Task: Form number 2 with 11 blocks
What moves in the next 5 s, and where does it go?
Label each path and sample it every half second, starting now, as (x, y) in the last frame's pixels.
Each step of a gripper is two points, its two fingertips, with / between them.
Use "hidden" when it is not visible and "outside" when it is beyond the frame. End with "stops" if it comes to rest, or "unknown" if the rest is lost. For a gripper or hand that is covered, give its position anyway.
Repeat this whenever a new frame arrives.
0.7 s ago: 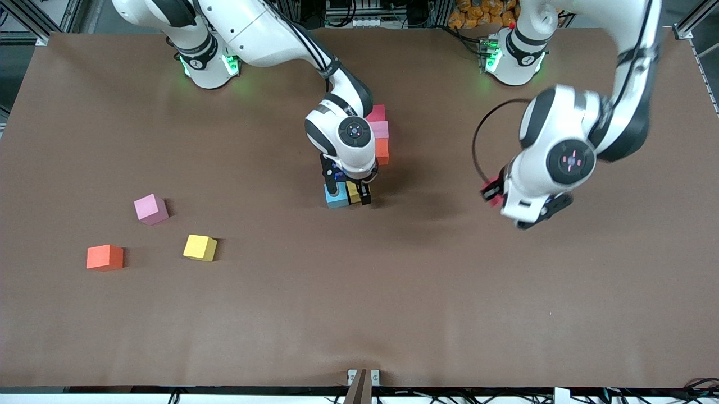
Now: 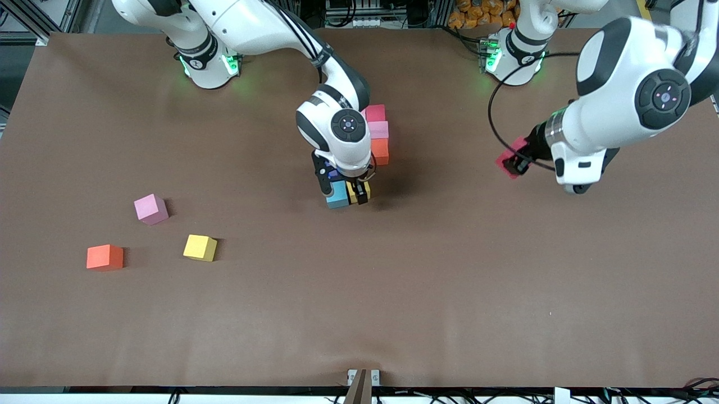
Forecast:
crimson block: (513, 159) (473, 167) (433, 174) (397, 181) (388, 185) (382, 187) stops
robot's left gripper: (506, 165)/(520, 147) (454, 197)/(459, 176) (417, 201)/(414, 182) (396, 188)/(392, 170) (386, 195)/(383, 179) (380, 192)/(379, 175) (376, 194)/(375, 177) (374, 195)/(373, 178) stops
robot's right gripper: (350, 171)/(359, 198) (317, 183)/(333, 208) (259, 207)/(284, 227) (200, 218)/(232, 230) (163, 201)/(200, 204) (107, 182)/(149, 179) (71, 165)/(120, 162) (73, 162)/(121, 162) (48, 164)/(96, 166) (38, 167)/(85, 169) (26, 167)/(74, 170)

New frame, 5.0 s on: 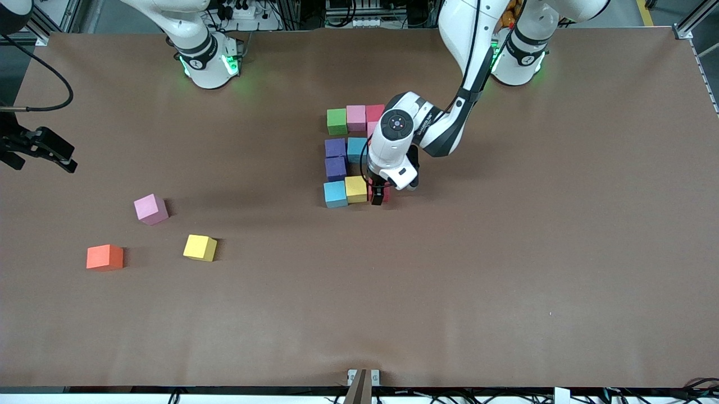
robot's left gripper: (374, 201)/(374, 174) (372, 196)/(374, 170) (372, 189)/(376, 161) (383, 165)/(400, 138) (430, 148)/(461, 131) (502, 148)/(538, 135) (558, 142)/(603, 135) (573, 136)/(619, 129) (586, 137)/(634, 131) (581, 145)/(629, 141) (579, 146)/(628, 142)
robot's right gripper: (26, 167)/(74, 170) (29, 166)/(77, 169) (36, 162)/(82, 163) (35, 156)/(79, 157) (27, 151)/(71, 151) (19, 150)/(63, 150) stops

